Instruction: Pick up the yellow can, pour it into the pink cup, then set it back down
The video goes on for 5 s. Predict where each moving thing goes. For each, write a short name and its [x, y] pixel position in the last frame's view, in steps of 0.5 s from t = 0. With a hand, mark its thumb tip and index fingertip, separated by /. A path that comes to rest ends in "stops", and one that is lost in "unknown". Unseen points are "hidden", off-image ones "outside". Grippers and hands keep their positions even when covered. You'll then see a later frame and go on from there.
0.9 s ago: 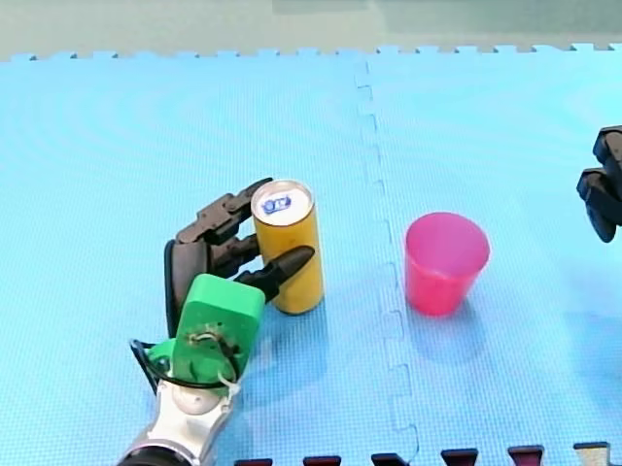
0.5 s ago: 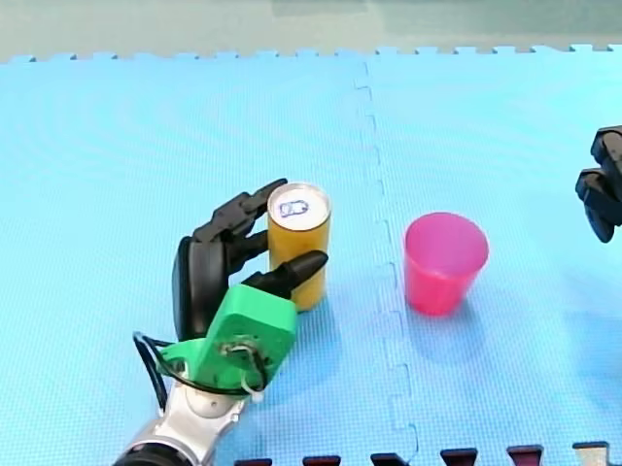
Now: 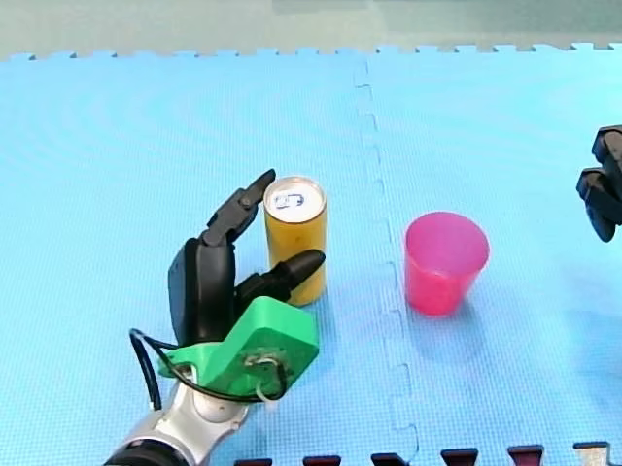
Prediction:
left robot hand: [323, 255]/[273, 172] [316, 253]/[249, 159] [291, 249]/[215, 149] [277, 290]/[219, 189] [268, 308]/[222, 194] [239, 280]/[184, 150] [222, 229]/[158, 112] [220, 213]/[163, 114] [224, 215]/[169, 119] [225, 222]/[172, 126] [225, 231]/[176, 136]

